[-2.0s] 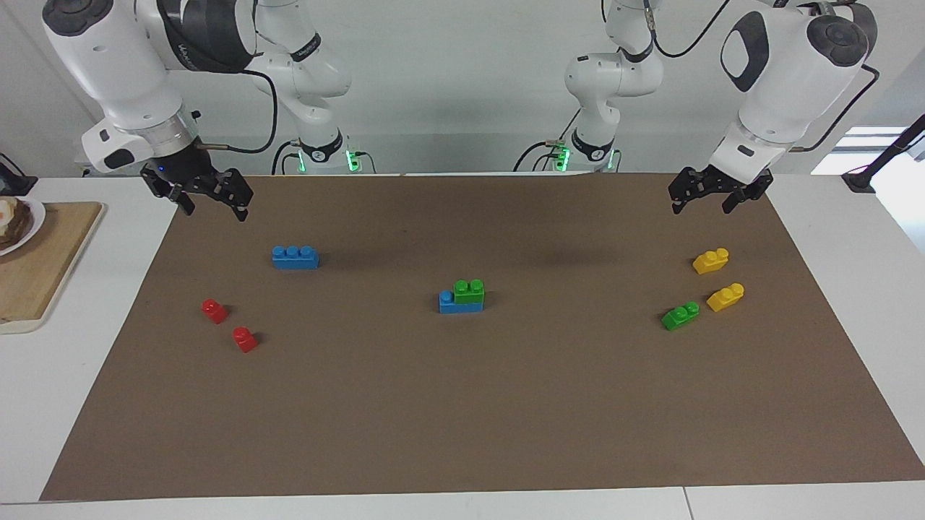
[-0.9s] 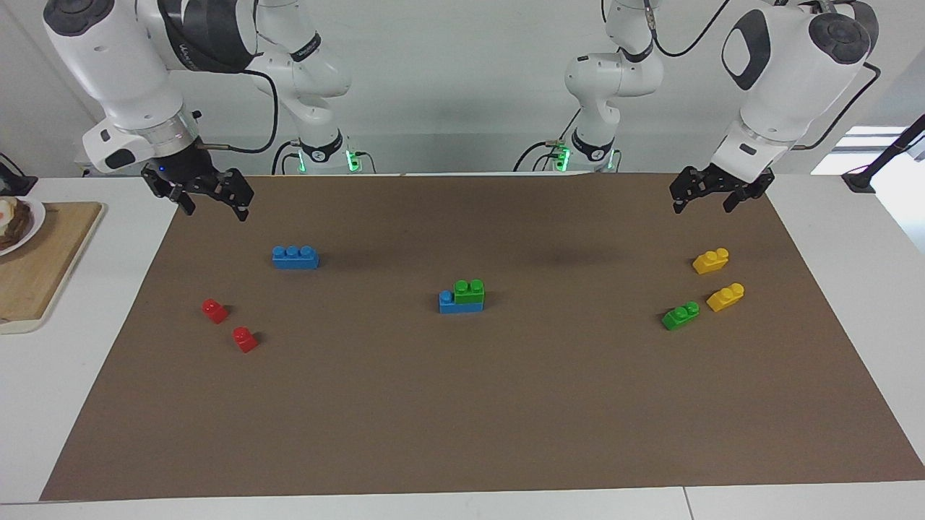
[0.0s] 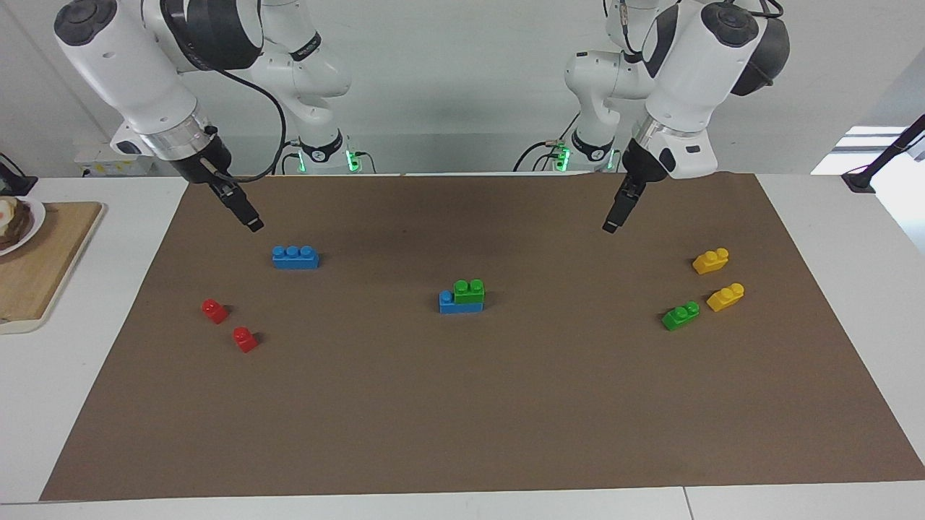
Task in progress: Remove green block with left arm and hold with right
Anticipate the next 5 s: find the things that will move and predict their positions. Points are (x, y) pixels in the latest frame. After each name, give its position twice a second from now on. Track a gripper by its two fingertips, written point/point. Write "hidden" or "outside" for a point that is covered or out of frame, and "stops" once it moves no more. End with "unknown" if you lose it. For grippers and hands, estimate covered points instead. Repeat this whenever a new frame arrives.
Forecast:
robot's left gripper: (612, 229)/(625, 200) (569, 238)/(571, 200) (547, 269)/(543, 228) (530, 286)/(522, 248) (513, 292)/(502, 256) (490, 298)/(478, 264) (490, 307)/(477, 273) (484, 308)/(472, 275) stops
robot's right gripper: (236, 200)/(258, 227) (298, 202)/(300, 239) (357, 229)/(356, 266) (384, 242)/(383, 278) (410, 253)/(410, 286) (428, 266)/(427, 299) (437, 275)/(437, 307) (441, 279)/(443, 310) (444, 286)/(446, 316) (445, 296)/(447, 314) (443, 302)/(444, 314)

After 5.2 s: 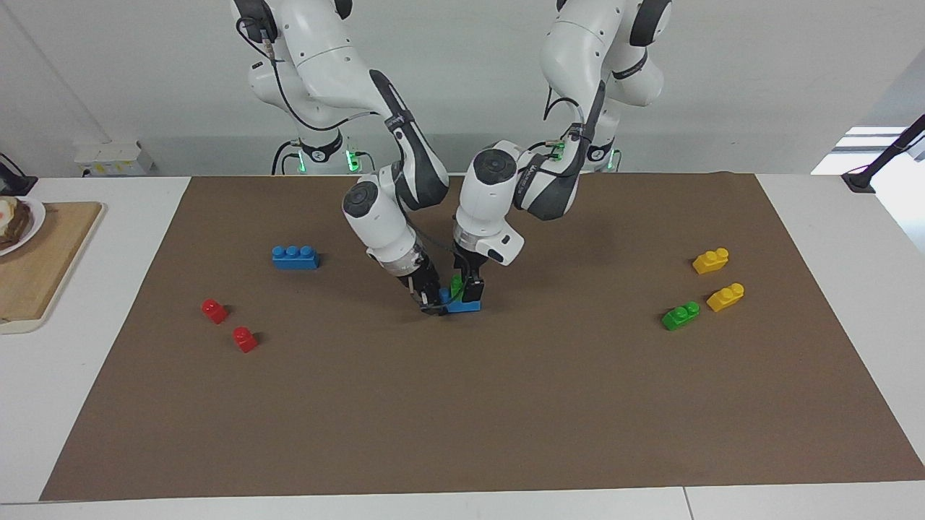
green block: (467, 290) (467, 287) (468, 281) (510, 262) (561, 245) (618, 236) (664, 241) (661, 256) (657, 263) (653, 267) (650, 267)
long blue block: (460, 300) (460, 299) (460, 299) (460, 299) (444, 308) (376, 309) (299, 306) (302, 304) (299, 303) stops
robot's left gripper: (466, 302)/(458, 270) (462, 298)/(458, 286) (462, 295)/(459, 283) (501, 273)/(499, 260) (555, 251)/(556, 239) (611, 236)/(620, 227) (654, 236)/(666, 233) (649, 254)/(662, 251) (649, 263)/(660, 259) (641, 265)/(653, 262) (635, 267)/(654, 261)
robot's right gripper: (443, 302)/(444, 314) (443, 302)/(444, 314) (443, 302)/(444, 314) (443, 302)/(444, 314) (433, 311)/(433, 323) (364, 316)/(364, 330) (283, 309)/(282, 323) (291, 305)/(291, 319) (288, 304)/(287, 317) (283, 303)/(282, 317) (281, 303)/(278, 322)

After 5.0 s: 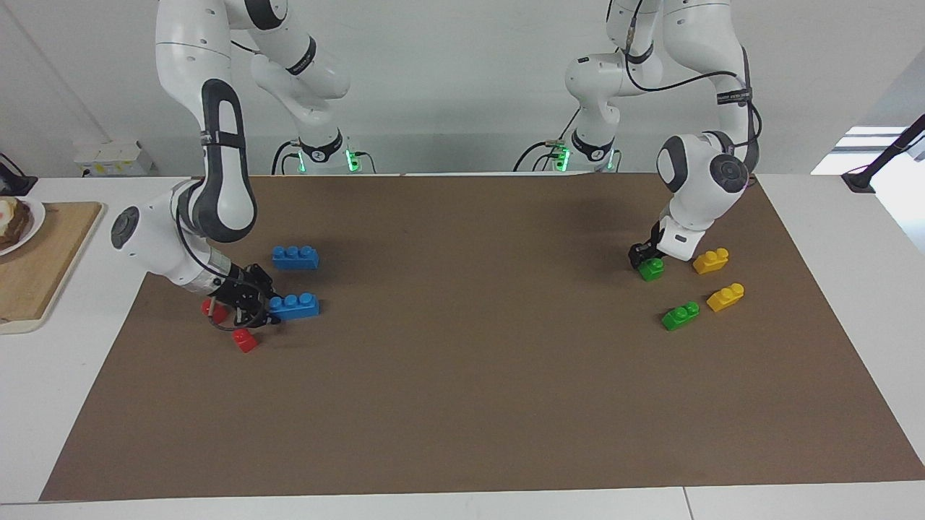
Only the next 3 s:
robot's left gripper: (636, 267)/(654, 261) (632, 266)/(664, 257) (659, 240)/(695, 231) (674, 228)/(713, 219) stops
robot's right gripper: (281, 303)/(278, 322) (273, 295)/(268, 327) (243, 280)/(237, 314) (218, 261)/(239, 285) (214, 236)/(256, 245) (201, 224)/(249, 229) (199, 219)/(247, 224)

